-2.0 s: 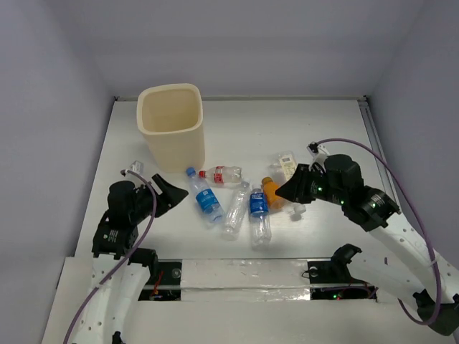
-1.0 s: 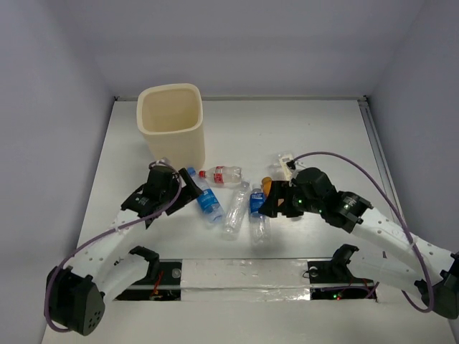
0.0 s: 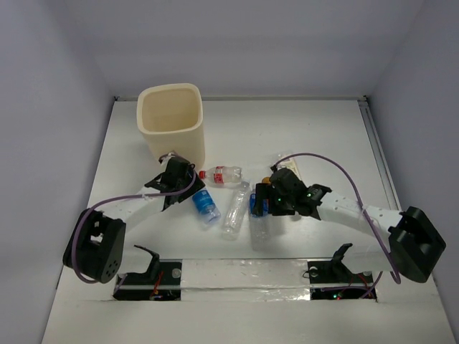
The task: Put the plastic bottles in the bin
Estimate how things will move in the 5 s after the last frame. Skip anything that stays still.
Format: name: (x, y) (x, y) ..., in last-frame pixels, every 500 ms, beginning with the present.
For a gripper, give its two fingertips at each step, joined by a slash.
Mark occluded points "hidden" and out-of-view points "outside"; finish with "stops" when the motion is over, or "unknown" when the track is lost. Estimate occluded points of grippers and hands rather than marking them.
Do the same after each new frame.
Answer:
blue-capped bottle with light blue label: (202, 199) (195, 192) (177, 108) (158, 95) (162, 125) (166, 130) (166, 132) (166, 133) (166, 133) (166, 133) hidden
white-capped bottle with dark blue label: (260, 215) (260, 215) (262, 207) (259, 170) (222, 111) (194, 86) (181, 104) (171, 132) (171, 132) (171, 132) hidden
clear unlabelled bottle: (237, 210) (237, 210) (234, 209) (234, 208) (234, 206) (234, 206) (235, 206) (234, 206) (232, 204) (229, 196) (213, 144)
robot's left gripper: (190, 192)/(202, 184) (184, 183)/(197, 177) (160, 92)/(177, 84) (136, 79)/(153, 72) (131, 82)/(159, 71) (158, 156)/(168, 152) (189, 190)/(207, 188) (222, 198)/(241, 202) (223, 193)/(244, 200) (227, 200)/(240, 205) (210, 152)/(227, 154)
robot's right gripper: (253, 211)/(274, 211) (251, 216)/(270, 216) (256, 211)/(268, 211) (254, 174)/(265, 174) (212, 111)/(224, 111) (180, 76)/(193, 78) (176, 84)/(199, 85) (242, 120)/(242, 120) (264, 188)/(281, 187) (264, 195)/(283, 194) (260, 192)/(279, 189)

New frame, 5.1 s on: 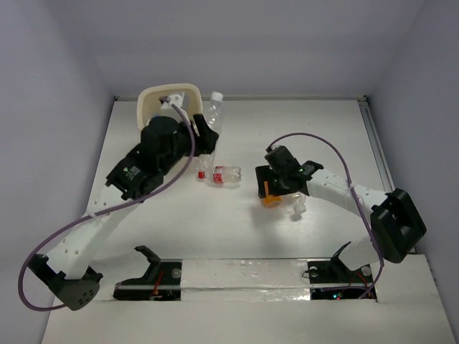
clear unlabelled bottle: (210, 134) (174, 98) (175, 118) stops
small orange bottle: (270, 192) (268, 190) (264, 187) (260, 186) (252, 183) (250, 182) (252, 183) (249, 124) (192, 78) (155, 101) (154, 105)
robot's left gripper: (199, 134)/(216, 134) (160, 93)/(177, 88) (151, 91)/(176, 84) (165, 154)/(181, 148) (182, 181)/(196, 177) (193, 186)/(206, 184) (194, 191)/(207, 189) (192, 192)/(207, 187) (193, 204)/(208, 194) (192, 202)/(209, 191) (216, 176)/(221, 176)
robot's right gripper: (260, 194)/(279, 191) (260, 201)/(279, 197) (259, 191)/(272, 189) (221, 108)/(233, 107) (248, 172)/(271, 177) (244, 172)/(265, 182) (247, 180)/(259, 188) (241, 129)/(256, 136) (172, 80)/(187, 82) (163, 103)/(182, 103) (220, 105)/(220, 105)

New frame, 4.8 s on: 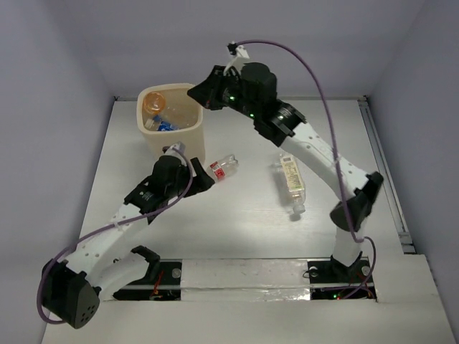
small bottle with red cap and label: (219, 169) hidden (220, 171) (222, 172) (221, 165) (181, 111) (159, 87) (162, 113) (166, 120) (167, 121) (167, 127)
large clear bottle with cream label: (291, 181) (291, 181) (291, 181) (291, 181) (291, 181) (291, 181) (291, 182) (284, 167) (235, 84) (196, 75) (174, 95)
robot's left gripper: (197, 185)/(213, 181) (221, 167)/(236, 171) (223, 158)/(244, 167) (217, 161)/(236, 170) (229, 155)/(242, 159) (174, 77)/(190, 75) (146, 69)/(161, 64) (152, 96)/(173, 91) (139, 89)/(162, 79) (146, 107)/(164, 94) (146, 116)/(165, 102)
robot's right gripper: (188, 92)/(188, 92) (264, 149)/(264, 149) (294, 187)/(300, 190) (287, 187)/(307, 194) (284, 159)/(309, 161) (276, 170)/(298, 166) (275, 180)/(296, 176) (271, 173)/(289, 171) (232, 68)/(248, 65) (176, 55)/(196, 59) (164, 97)/(188, 93)

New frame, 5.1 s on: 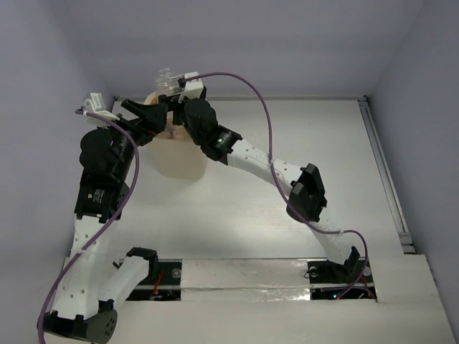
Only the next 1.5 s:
large clear bottle with cream label: (170, 100) (178, 100) (185, 102) (185, 102)
robot's left gripper: (146, 116)/(165, 103) (138, 111)/(161, 98) (145, 116)/(152, 111) (139, 140)/(158, 130)
robot's right gripper: (161, 102)/(187, 97) (172, 82)/(200, 77) (215, 100)/(216, 100) (324, 134)/(335, 137)

